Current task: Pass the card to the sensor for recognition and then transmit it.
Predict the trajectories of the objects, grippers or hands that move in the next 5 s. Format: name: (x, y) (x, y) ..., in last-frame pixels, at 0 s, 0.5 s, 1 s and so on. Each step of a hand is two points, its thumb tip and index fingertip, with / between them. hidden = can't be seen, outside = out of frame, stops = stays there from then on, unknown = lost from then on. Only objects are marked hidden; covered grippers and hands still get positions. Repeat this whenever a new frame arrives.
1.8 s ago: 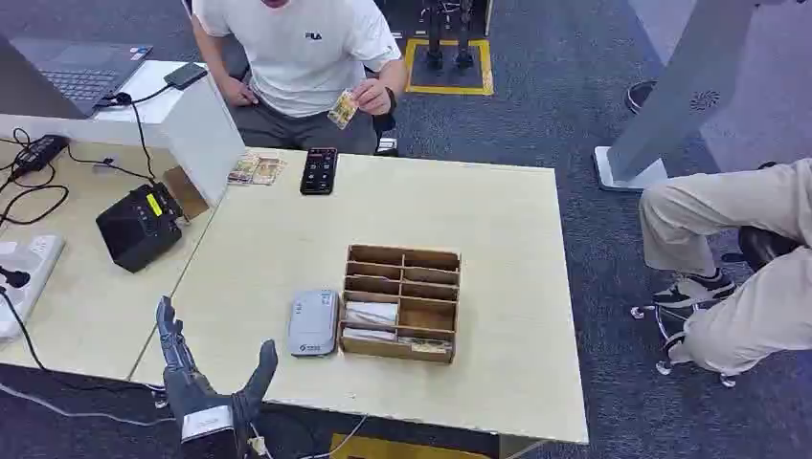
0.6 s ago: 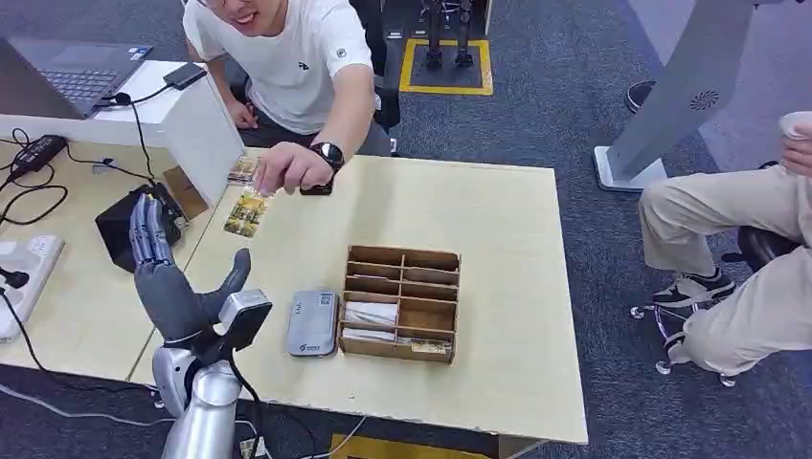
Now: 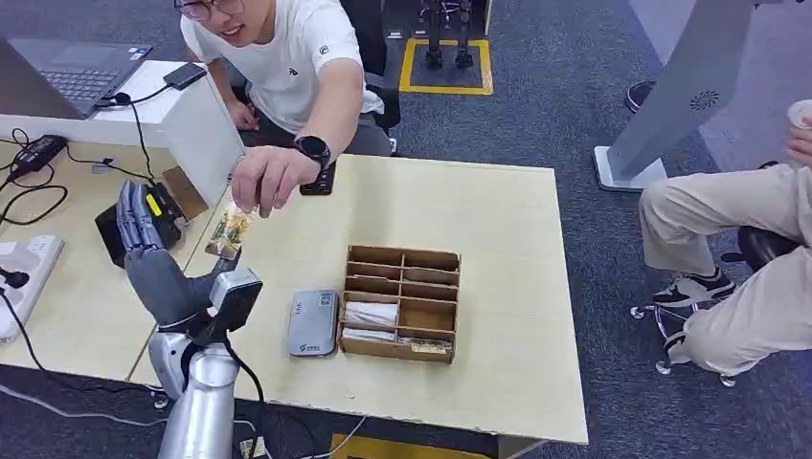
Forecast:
yellow picture card: (228, 232) (204, 227) (194, 234) (186, 246) (195, 277) (231, 308) (261, 329) (283, 336) (297, 341) (302, 346) (281, 325)
yellow picture card: hidden hidden hidden (271, 165) (289, 143) hidden hidden hidden (399, 350) (408, 349) (412, 349)
grey card reader: (313, 322) (311, 323) (312, 323) (313, 322) (313, 322) (313, 322) (317, 324) (327, 329) (335, 332) (342, 332) (327, 330)
wooden card organizer: (401, 304) (401, 304) (401, 304) (401, 304) (401, 304) (401, 304) (403, 304) (409, 304) (415, 304) (422, 302) (425, 302)
robot hand: (233, 250)/(141, 188) (211, 229)/(203, 221) (201, 237)/(195, 227) (194, 248)/(190, 238) (205, 277)/(202, 269) (238, 309)/(237, 300) (266, 333)/(265, 323) (285, 344)/(283, 334) (299, 352)/(296, 341) (303, 352)/(300, 341) (280, 330)/(274, 321)
human hand with watch on the right: (236, 199)/(244, 210) (236, 203)/(228, 208) (244, 173)/(240, 182) (259, 145)/(260, 155) (304, 147)/(308, 161) (344, 263)/(355, 300) (356, 322)/(371, 367) (327, 297)/(340, 329) (311, 282)/(323, 306) (315, 283)/(327, 307) (309, 280)/(315, 303)
human hand on the left: (255, 122)/(251, 128) (255, 122)/(251, 128) (255, 120)/(251, 127) (256, 120)/(251, 126) (261, 123)/(256, 130) (268, 132)/(262, 137) (273, 136)/(266, 142) (276, 135)/(270, 141) stops
bystander's hand: (803, 119)/(790, 131) (806, 119)/(793, 131) (796, 171)/(785, 183) (783, 217)/(774, 229) (764, 238)/(756, 248) (761, 242)/(752, 252) (758, 245)/(749, 255) (756, 245)/(747, 254) (760, 239)/(751, 248) (772, 223)/(763, 233) (775, 189)/(766, 199)

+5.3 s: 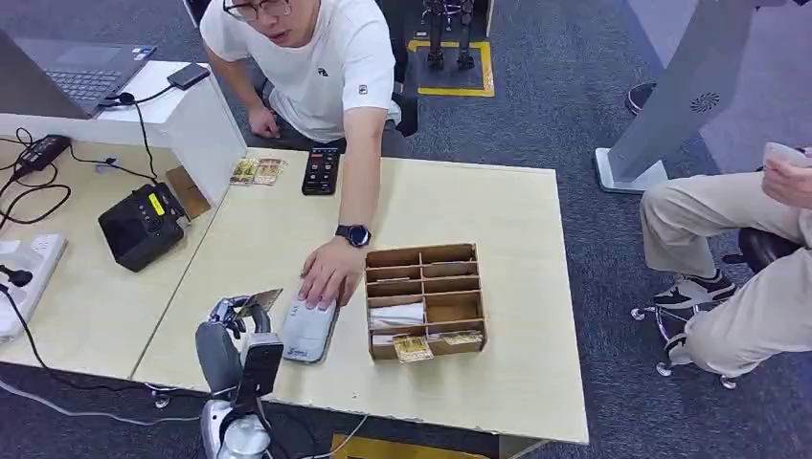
yellow picture card: (259, 303) (258, 250) (278, 269) (293, 294) (303, 311) (313, 327) (301, 286) (289, 243) (277, 200) (268, 170) (267, 173)
robot hand: (256, 308)/(246, 301) (255, 255)/(244, 247) (275, 272)/(267, 263) (292, 297)/(287, 287) (304, 313)/(300, 303) (316, 330)/(313, 318) (301, 289)/(292, 279) (288, 249)/(275, 238) (289, 228)/(256, 203) (296, 242)/(225, 196) (258, 274)/(180, 237)
human hand with watch on the right: (302, 275)/(301, 299) (302, 274)/(299, 299) (308, 272)/(302, 291) (310, 271)/(304, 289) (310, 270)/(304, 289) (311, 269)/(303, 289) (311, 251)/(325, 272) (305, 227)/(322, 244) (289, 190)/(289, 198) (271, 154)/(268, 161) (259, 166)/(257, 180)
bystander's hand: (774, 161)/(764, 171) (780, 146)/(747, 152) (768, 195)/(739, 207) (768, 211)/(737, 225) (768, 211)/(736, 225) (768, 212)/(735, 226) (785, 144)/(747, 154) (789, 104)/(748, 111) (790, 110)/(760, 124) (808, 123)/(803, 146) outside

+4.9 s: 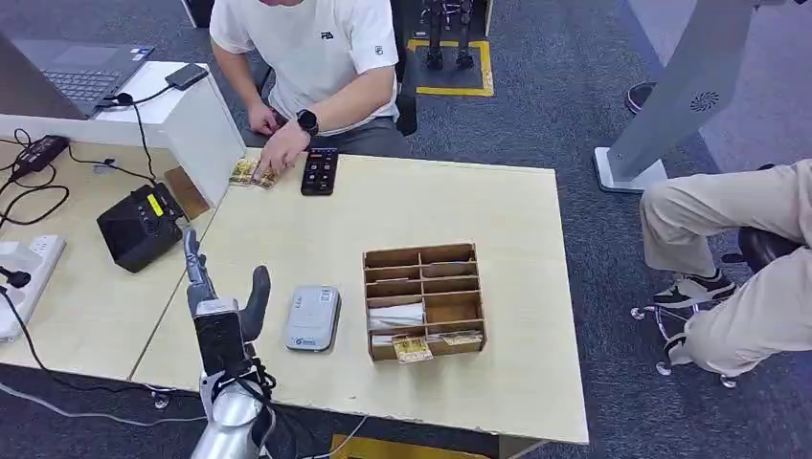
yellow picture card: (412, 349) (412, 349) (412, 349) (405, 347) (396, 344) (386, 342) (384, 339) (384, 337) stops
wooden card organizer: (425, 302) (425, 302) (425, 302) (420, 301) (413, 300) (406, 298) stops
robot hand: (261, 269)/(189, 231) (246, 297)/(143, 262) (236, 312)/(124, 280) (235, 314)/(124, 284) (237, 314)/(128, 284) (239, 313)/(132, 284) (244, 314)/(139, 284) (250, 314)/(147, 283) (255, 314)/(155, 283) (256, 315)/(157, 283) (261, 316)/(163, 284)
human hand with watch on the right: (260, 165)/(255, 177) (256, 169)/(264, 188) (339, 229)/(358, 236) (355, 244)/(374, 250) (354, 247)/(370, 254) (354, 250)/(366, 259) (348, 268)/(363, 283) (341, 290)/(360, 313) (334, 312)/(357, 342) (348, 263)/(368, 302) (359, 210)/(369, 230)

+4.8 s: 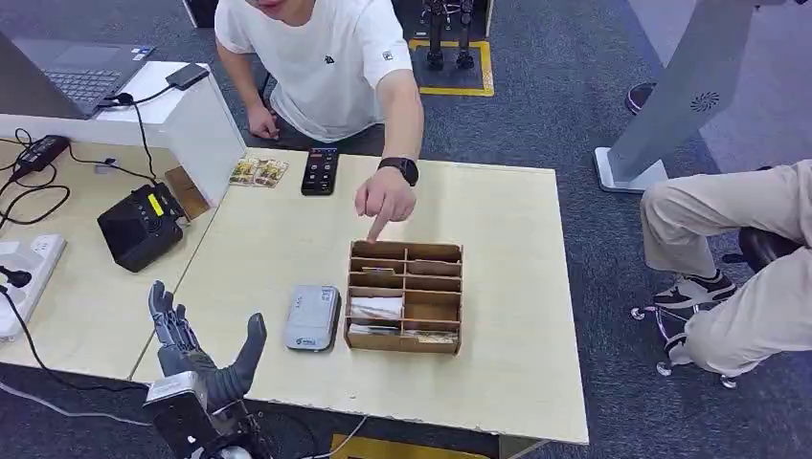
robot hand: (258, 316)/(159, 284) (265, 317)/(170, 284) (327, 349)/(264, 292) (388, 380)/(358, 300) (423, 394)/(416, 303) (418, 382)/(420, 300) (418, 370)/(417, 294) (410, 353)/(393, 278) (399, 344)/(378, 271) (388, 346)/(372, 274) (378, 341)/(367, 279)
human hand with watch on the right: (359, 212)/(370, 241) (359, 208)/(368, 213) stops
bystander's hand: outside outside outside outside outside (808, 128)/(797, 137) (805, 134)/(790, 141) (799, 143)/(778, 149) (791, 155)/(767, 160) (784, 166)/(758, 171) (779, 171)/(753, 176)

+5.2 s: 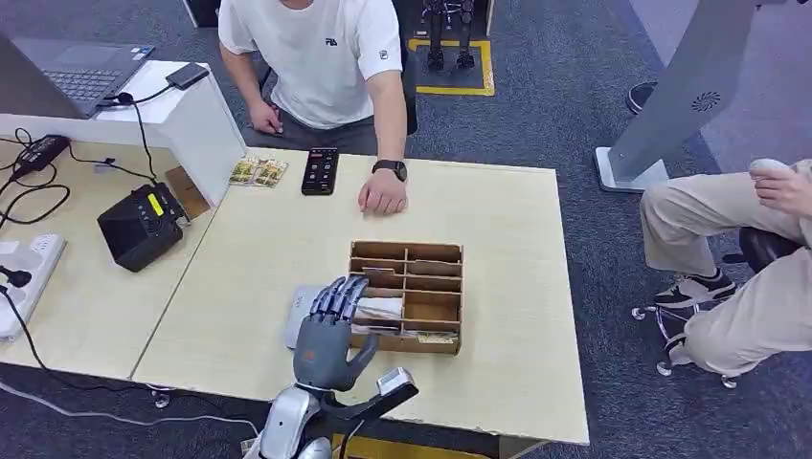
yellow picture card: (379, 332) (379, 332) (379, 332) (379, 333) (378, 335) (377, 336) (368, 334) (347, 329) (326, 313) (304, 290) (311, 255)
robot hand: (374, 336)/(365, 280) (377, 348)/(367, 286) (379, 359)/(368, 292) (373, 352)/(366, 307) (364, 340)/(364, 325) (367, 340)/(367, 325) (359, 337)/(357, 323) (333, 331)/(326, 316) (309, 317)/(302, 300) (287, 297)/(284, 279) (294, 280)/(272, 257)
human hand with watch on the right: (360, 208)/(369, 213) (360, 208)/(369, 213) (360, 208)/(369, 213) (360, 207)/(369, 212) (360, 207)/(369, 212) (361, 207)/(370, 212) (362, 206)/(371, 212) (363, 206)/(372, 212) (352, 201)/(360, 214) (335, 194)/(337, 218) (334, 193)/(332, 211)
bystander's hand: (778, 172)/(752, 177) (777, 174)/(751, 179) (775, 175)/(749, 180) (772, 176)/(746, 181) (769, 176)/(742, 181) (779, 167)/(752, 170) (786, 161)/(761, 164) (789, 157)/(764, 161) (790, 137)/(759, 143) (789, 105)/(749, 115) (772, 110)/(735, 122)

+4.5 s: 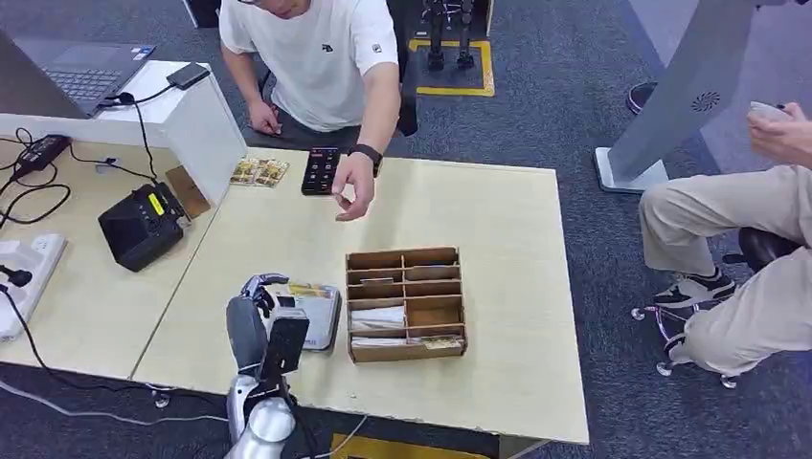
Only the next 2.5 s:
yellow picture card: (304, 290) (311, 255) (317, 220) (321, 199) hidden hidden
robot hand: (287, 297)/(284, 279) (294, 280)/(272, 257) (301, 263)/(260, 235) (300, 258)/(236, 224) (285, 273)/(193, 230) (270, 288)/(151, 236)
human hand with watch on the right: (335, 194)/(337, 218) (334, 193)/(332, 211) (334, 192)/(326, 203) (335, 188)/(326, 196) (337, 180)/(334, 188) (339, 172)/(343, 180)
bystander's hand: (789, 105)/(749, 115) (772, 110)/(735, 122) (755, 115)/(721, 129) (745, 118)/(713, 133) outside outside

